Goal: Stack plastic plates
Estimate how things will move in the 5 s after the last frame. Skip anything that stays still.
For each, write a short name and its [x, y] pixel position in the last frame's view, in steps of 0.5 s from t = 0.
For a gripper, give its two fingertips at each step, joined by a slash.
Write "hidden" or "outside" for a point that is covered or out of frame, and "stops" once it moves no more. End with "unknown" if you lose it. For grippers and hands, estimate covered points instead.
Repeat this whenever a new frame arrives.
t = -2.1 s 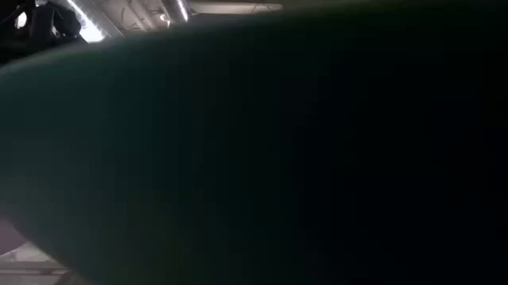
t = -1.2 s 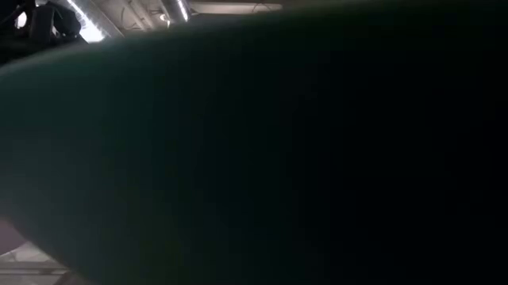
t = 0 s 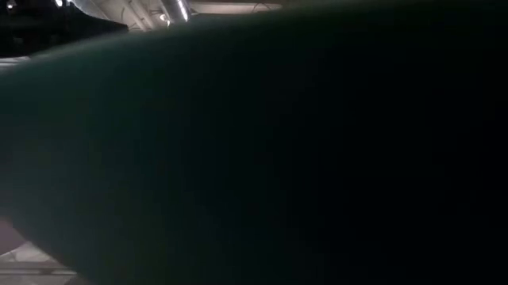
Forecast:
teal plate: [266, 149] [266, 149] [266, 149] [266, 149] [266, 149] [266, 149] [266, 149] [266, 149] [282, 149] [350, 151] [392, 130]
robot's left gripper: [126, 28]/[126, 28] [124, 15]/[124, 14] [135, 14]/[135, 13] [151, 33]/[151, 32] [151, 19]/[151, 18] [147, 9]/[147, 9] [144, 2]/[144, 2] stops
robot's right gripper: [386, 143]/[386, 143] [378, 125]/[378, 126] [371, 101]/[371, 101] [355, 92]/[355, 92] [332, 71]/[331, 72] [319, 80]/[319, 80] [348, 102]/[336, 112] [365, 153]/[350, 162] [376, 182]/[364, 193] [372, 190]/[371, 191] [360, 152]/[360, 152]

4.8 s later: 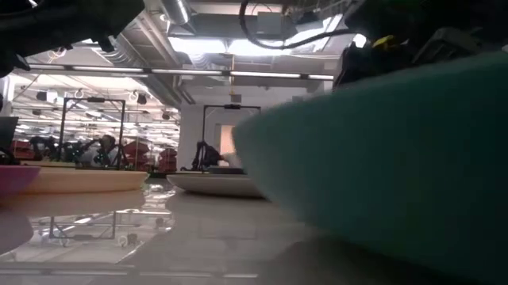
teal plate: [401, 160] [379, 84] [325, 117] [271, 150] [257, 165] [256, 168] stops
robot's right gripper: [370, 181]/[370, 181] [325, 108]/[324, 108] [289, 104]/[289, 104] [280, 143]/[280, 143] [280, 163]/[281, 163] [282, 149]/[284, 147] [286, 149]/[283, 142] [288, 176]/[284, 168] [283, 173]/[280, 168] stops

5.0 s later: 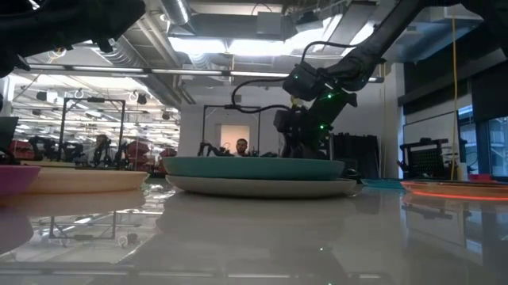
dark grey plate: hidden hidden hidden [259, 130] [249, 116] [249, 129] hidden hidden hidden hidden hidden
robot's left gripper: [144, 8]/[144, 4] [144, 8]/[144, 4] [144, 10]/[145, 6] [144, 10]/[145, 6] [144, 10]/[145, 6] [152, 22]/[151, 16] [150, 20]/[146, 14] [160, 34]/[157, 29] [144, 35]/[139, 28] [106, 33]/[98, 23] [62, 68]/[48, 61]
robot's right gripper: [283, 169]/[281, 165] [279, 168]/[276, 164] [277, 178]/[275, 174] [277, 155]/[276, 155] [276, 110]/[276, 110] [290, 140]/[290, 140] [286, 151]/[282, 151] [293, 136]/[279, 138] [319, 90]/[296, 96] [352, 91]/[320, 97] [301, 74]/[284, 77]

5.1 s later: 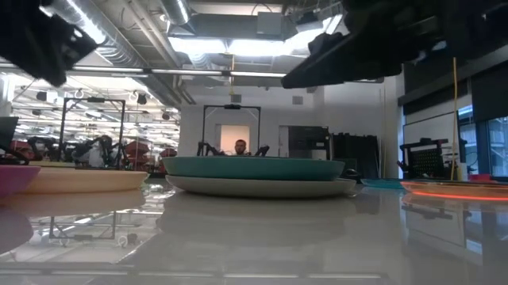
pink plate: [14, 180] [14, 180] [14, 181] [24, 187] [80, 102] [188, 86] [245, 119] [247, 135] [246, 143] [246, 150] [247, 154]
robot's left gripper: [62, 86]/[48, 80] [55, 160]/[37, 161] [42, 186]/[22, 186] [43, 185]/[30, 184] [103, 138]/[103, 138] [215, 63]/[215, 63] [219, 96]/[220, 96] [230, 119]/[231, 119] [215, 97]/[216, 92] [129, 125]/[123, 121] [87, 168]/[78, 166]
robot's right gripper: [304, 81]/[286, 85] [308, 79]/[289, 85] [308, 80]/[289, 86] [307, 79]/[288, 85] [323, 80]/[305, 83] [332, 69]/[320, 70] [330, 77]/[321, 77] [331, 82]/[323, 81] stops

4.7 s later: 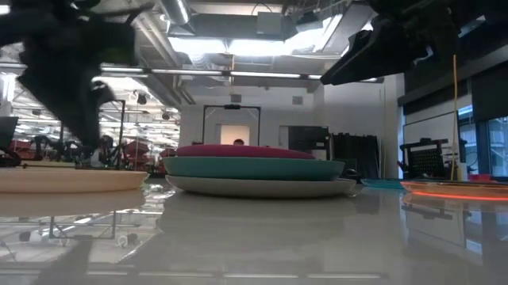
peach plate: [70, 180] [82, 179] [94, 178] [149, 137] [203, 95] [229, 94] [241, 107] [245, 127] [249, 146] [251, 154] [251, 154]
robot's left gripper: [99, 148]/[91, 146] [80, 181]/[72, 180] [89, 176]/[88, 176] [125, 118]/[125, 118] [204, 60]/[203, 60] [225, 66]/[224, 65] [240, 85]/[240, 84] [233, 109]/[231, 106] [162, 105]/[159, 103] [113, 157]/[114, 161] [113, 174]/[113, 179]
robot's right gripper: [331, 83]/[323, 82] [331, 83]/[323, 82] [331, 84]/[324, 83] [331, 84]/[323, 83] [331, 84]/[323, 82] [331, 84]/[323, 83] [331, 84]/[323, 82] [331, 84]/[323, 83] [330, 94]/[322, 91] [326, 97]/[320, 94] [327, 97]/[320, 94]

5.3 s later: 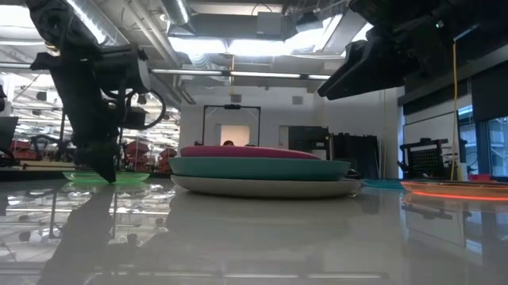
translucent green plate: [106, 177] [126, 170] [145, 162] [203, 115] [241, 120] hidden hidden hidden hidden hidden hidden
translucent blue plate: [391, 184] [391, 184] [391, 184] [391, 184] [391, 184] [391, 184] [391, 184] [391, 184] [391, 184] [391, 184] [370, 179]
robot's left gripper: [114, 176]/[114, 180] [120, 179]/[120, 179] [154, 148]/[154, 148] [195, 93]/[195, 93] [231, 102]/[231, 102] [229, 127]/[228, 128] [218, 94]/[209, 87] [164, 18]/[149, 3] [184, 31]/[175, 18] stops
robot's right gripper: [327, 97]/[320, 94] [327, 97]/[320, 94] [327, 97]/[320, 94] [327, 97]/[320, 94] [327, 97]/[320, 93] [327, 97]/[320, 94] [325, 101]/[324, 96] [340, 134]/[346, 128] [372, 176]/[381, 171] [379, 184]/[385, 182] [364, 175]/[364, 175]

